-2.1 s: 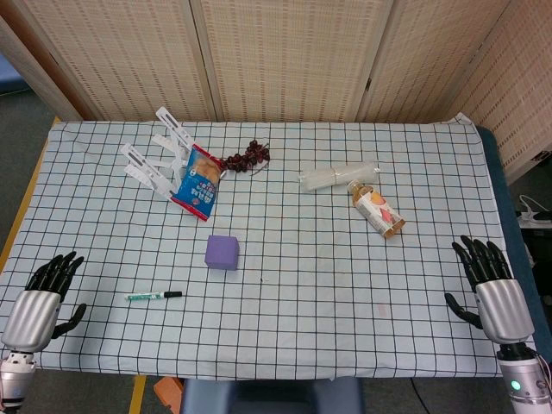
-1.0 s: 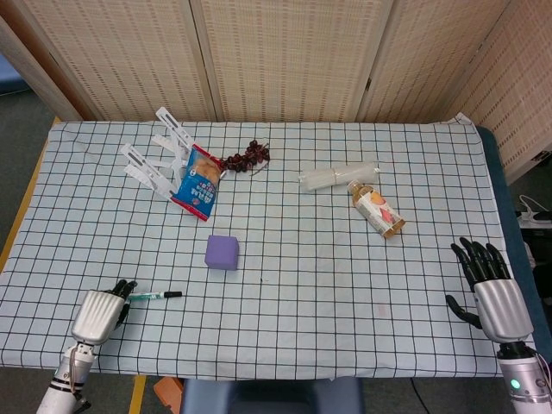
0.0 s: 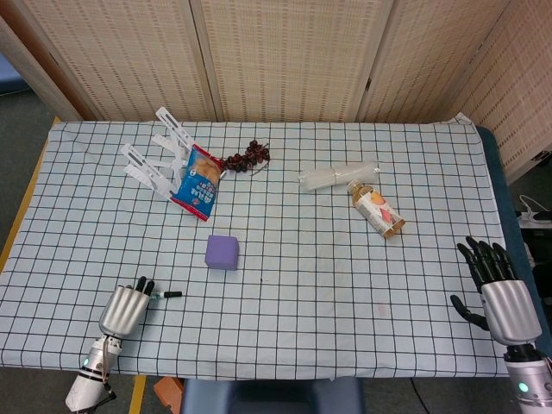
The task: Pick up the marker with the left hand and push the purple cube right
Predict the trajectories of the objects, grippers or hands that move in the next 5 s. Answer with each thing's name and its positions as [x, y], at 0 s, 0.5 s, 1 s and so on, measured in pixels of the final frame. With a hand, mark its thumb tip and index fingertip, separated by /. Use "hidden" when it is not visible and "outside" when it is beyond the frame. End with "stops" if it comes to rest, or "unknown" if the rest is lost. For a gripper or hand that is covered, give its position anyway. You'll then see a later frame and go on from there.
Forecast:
green and white marker with black cap: [154, 296] [154, 296] [154, 296] [148, 288] [143, 257] [155, 244] [169, 246] [194, 248] [206, 247] [200, 247] [195, 248]
purple cube: [222, 253] [222, 253] [222, 253] [222, 253] [222, 253] [222, 253] [222, 253] [238, 253] [246, 252] [242, 253] [238, 254]
left robot hand: [145, 301]/[153, 282] [149, 300]/[157, 286] [149, 299]/[155, 286] [143, 292]/[149, 280] [139, 262]/[143, 247] [150, 249]/[156, 235] [164, 250]/[171, 237] [189, 252]/[197, 239] [204, 251]/[212, 238] [199, 251]/[206, 239] [194, 252]/[200, 239]
right robot hand: [453, 297]/[458, 245] [454, 298]/[460, 246] [454, 300]/[459, 247] [453, 300]/[457, 247] [454, 295]/[459, 243] [457, 292]/[464, 240] [460, 293]/[468, 240] [460, 295]/[467, 242] [462, 296]/[471, 242] [462, 296]/[469, 243] [460, 297]/[466, 244]

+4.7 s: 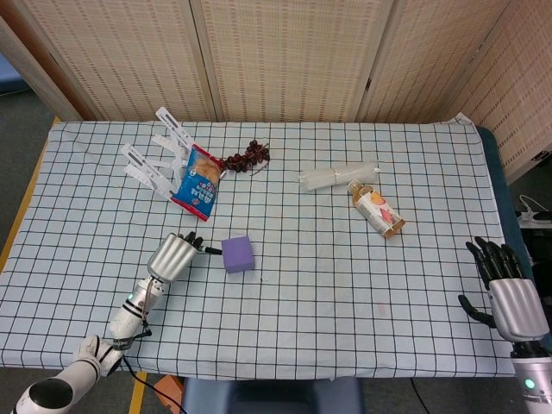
green and white marker with black cap: [196, 248] [194, 248] [195, 249] [199, 252] [213, 255] [211, 254] [202, 247] [218, 242] [241, 250] [261, 262] [233, 262]
purple cube: [238, 254] [238, 254] [238, 254] [241, 255] [255, 256] [262, 256] [261, 256] [265, 257] [284, 263] [303, 270] [307, 270]
left robot hand: [194, 252]/[201, 239] [194, 252]/[200, 239] [196, 254]/[202, 241] [201, 256]/[206, 243] [216, 260]/[221, 247] [214, 259]/[219, 246] [206, 252]/[210, 239] [222, 248]/[226, 235] [244, 256]/[250, 244] [264, 268]/[270, 257] [236, 268]/[242, 256]
right robot hand: [461, 297]/[467, 243] [460, 297]/[466, 244] [459, 300]/[465, 246] [460, 302]/[466, 248] [465, 303]/[472, 249] [466, 304]/[474, 249] [466, 303]/[474, 248] [469, 301]/[478, 246] [473, 302]/[485, 247] [478, 305]/[490, 249] [478, 305]/[490, 249]

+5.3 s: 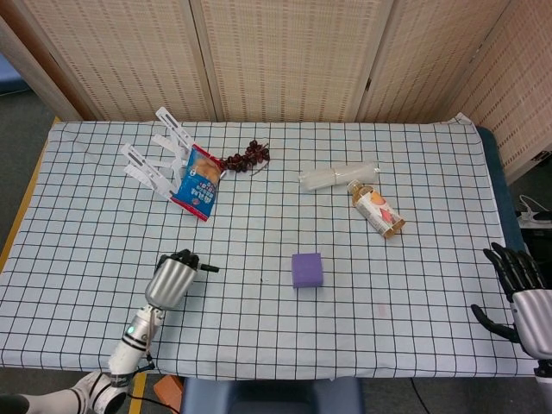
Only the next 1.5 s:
green and white marker with black cap: [190, 265] [158, 292] [162, 292] [166, 292]
left robot hand: [192, 270]/[197, 257] [160, 297]/[163, 284] [129, 314]/[129, 285] [105, 328]/[103, 285]
right robot hand: [474, 306]/[485, 250] [456, 310]/[462, 255] [462, 310]/[471, 255] [467, 309]/[478, 254]

